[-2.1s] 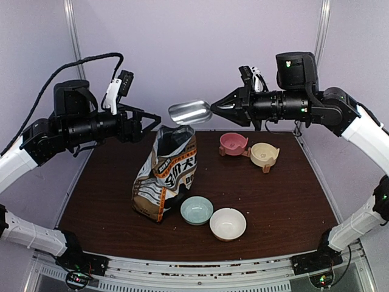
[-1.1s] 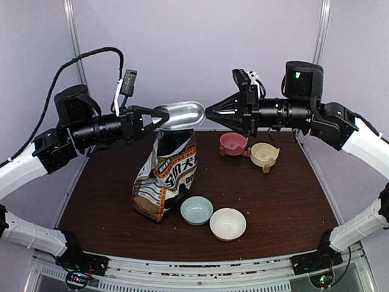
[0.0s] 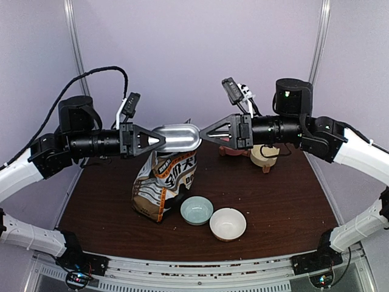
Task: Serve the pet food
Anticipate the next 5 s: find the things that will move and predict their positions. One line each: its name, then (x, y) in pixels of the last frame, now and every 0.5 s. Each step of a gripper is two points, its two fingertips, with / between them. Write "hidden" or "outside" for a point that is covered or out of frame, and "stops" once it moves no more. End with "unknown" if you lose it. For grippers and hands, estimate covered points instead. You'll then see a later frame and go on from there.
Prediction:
metal scoop: (184, 137) (185, 138) (194, 123) hidden hidden hidden hidden hidden hidden (178, 159) (181, 143)
printed pet food bag: (166, 174) (166, 174) (166, 174) (170, 179) (172, 183) (169, 182) (165, 183) (158, 185) (157, 184) (156, 182) (153, 181)
robot's left gripper: (164, 140)/(164, 140) (157, 137)/(163, 135) (147, 139)/(167, 141) (169, 147)/(170, 147) (147, 158)/(167, 160) (146, 182)/(152, 181) (148, 183)/(152, 183) (138, 158)/(155, 158) (159, 157)/(166, 159) (154, 157)/(154, 157) (143, 152)/(143, 153)
robot's right gripper: (200, 135)/(201, 135) (203, 136)/(203, 136) (208, 122)/(210, 122) (195, 147)/(198, 146) (193, 171)/(195, 170) (182, 177)/(184, 177) (172, 181)/(173, 180) (167, 174)/(169, 175) (172, 166)/(173, 166) (192, 157)/(192, 158) (197, 142)/(198, 143)

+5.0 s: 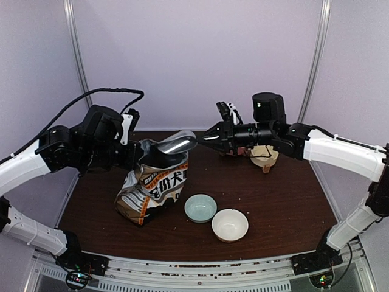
metal scoop: (182, 142) (182, 129) (182, 118) (181, 119) (182, 125) (183, 147) (183, 164) (183, 163) (183, 164) (183, 164) (185, 156)
robot's left gripper: (141, 152)/(141, 152) (111, 126)/(130, 130) (152, 122)/(163, 136) (157, 117)/(160, 123) (158, 120)/(159, 120) (163, 151)/(164, 151) (161, 164)/(161, 163) (162, 166)/(162, 165) (162, 166)/(163, 166) (162, 166)/(163, 166) (146, 150)/(153, 141)
robot's right gripper: (198, 139)/(199, 140) (210, 114)/(210, 115) (203, 115)/(203, 117) (202, 117)/(202, 118) (202, 117)/(202, 119) (209, 136)/(210, 138) (220, 166)/(224, 160) (210, 168)/(212, 162) (204, 161)/(205, 159) (200, 166)/(201, 164) (204, 155)/(205, 154)

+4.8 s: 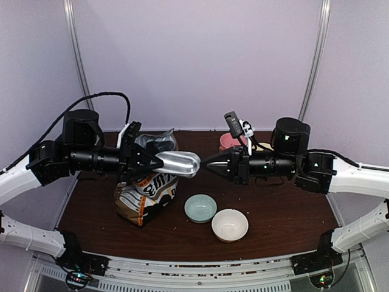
metal scoop: (183, 164) (191, 139) hidden hidden hidden hidden hidden hidden hidden hidden (168, 167)
printed pet food bag: (149, 180) (149, 180) (153, 183) (158, 187) (160, 189) (159, 190) (157, 190) (155, 190) (153, 184) stops
robot's left gripper: (160, 167)/(162, 163) (121, 135)/(137, 132) (132, 160)/(135, 161) (159, 171)/(160, 171) (133, 164)/(150, 166) (125, 196)/(130, 196) (129, 197)/(130, 197) (127, 196)/(130, 195) (114, 168)/(131, 165) (138, 143)/(157, 141) (159, 152)/(161, 152)
robot's right gripper: (201, 163)/(202, 163) (208, 136)/(209, 135) (181, 143)/(182, 143) (185, 173)/(186, 173) (191, 184)/(192, 183) (183, 182)/(184, 181) (160, 184)/(161, 184) (159, 185)/(160, 184) (155, 165)/(156, 165) (165, 167)/(166, 166) (170, 165)/(170, 164)

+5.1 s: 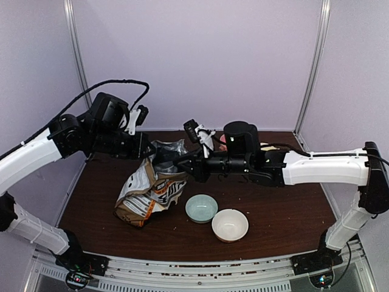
metal scoop: (168, 167) (175, 165) (178, 157) (182, 151) hidden hidden hidden hidden hidden hidden hidden
printed pet food bag: (153, 184) (152, 184) (150, 184) (150, 185) (153, 190) (157, 195) (155, 192) (149, 184) (148, 180) stops
robot's left gripper: (154, 151)/(155, 151) (143, 150)/(144, 150) (141, 149)/(141, 149) (140, 148)/(140, 148) (147, 151)/(147, 151) (167, 159)/(167, 160) (175, 161)/(175, 161) (167, 147)/(175, 150) (118, 145)/(130, 144) (136, 179)/(143, 179) (112, 170)/(126, 167)
robot's right gripper: (174, 163)/(175, 162) (187, 161)/(188, 160) (193, 158)/(194, 156) (204, 148)/(204, 147) (197, 150)/(197, 149) (189, 181)/(189, 179) (187, 189)/(187, 188) (178, 182)/(179, 181) (177, 185)/(178, 184) (180, 188)/(181, 187) (180, 188)/(180, 187)

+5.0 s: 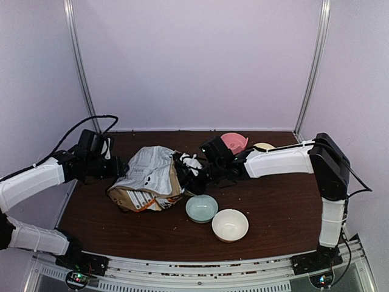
printed pet food bag: (149, 180) (149, 180) (148, 181) (136, 179) (136, 179) (137, 179) (138, 179) (140, 179) (144, 180) (142, 181) (141, 183)
robot's left gripper: (115, 170)/(129, 168) (113, 181)/(127, 176) (125, 176)/(126, 176) (136, 170)/(137, 170) (97, 175)/(109, 171) (102, 178)/(114, 172) (94, 183)/(110, 174) (111, 177)/(113, 175) (120, 173)/(123, 172) (117, 175)/(120, 175) (100, 172)/(117, 170)
robot's right gripper: (180, 188)/(180, 187) (179, 189)/(179, 188) (172, 189)/(172, 188) (159, 191)/(160, 190) (162, 193)/(163, 192) (162, 192)/(163, 191) (162, 192)/(163, 191) (163, 192)/(163, 191) (166, 193)/(166, 192) (164, 195)/(165, 195) (174, 196)/(174, 195)

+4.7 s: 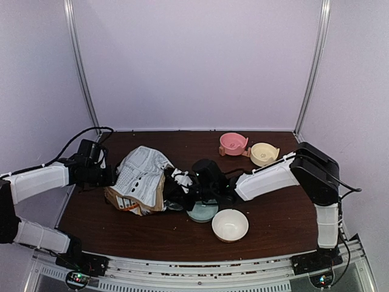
metal scoop: hidden hidden (165, 193) (170, 189) (172, 181) (179, 165) (207, 149) (247, 139) (271, 142) (273, 147) (273, 150)
portion of brown kibble: hidden hidden (165, 190) (167, 187) (168, 179) (174, 164) (204, 147) (245, 138) (269, 141) (271, 146) (267, 151)
robot's left gripper: (111, 179)/(118, 178) (110, 152)/(129, 151) (156, 165)/(176, 171) (161, 171)/(162, 172) (149, 158)/(149, 158) (143, 154)/(144, 154) (140, 150)/(140, 150) stops
robot's right gripper: (169, 197)/(170, 196) (174, 192)/(175, 191) (176, 190)/(177, 190) (180, 187)/(181, 186) (188, 178)/(189, 177) (187, 170)/(188, 169) (222, 148)/(222, 147) (259, 142)/(260, 141) (279, 147)/(280, 147) stops

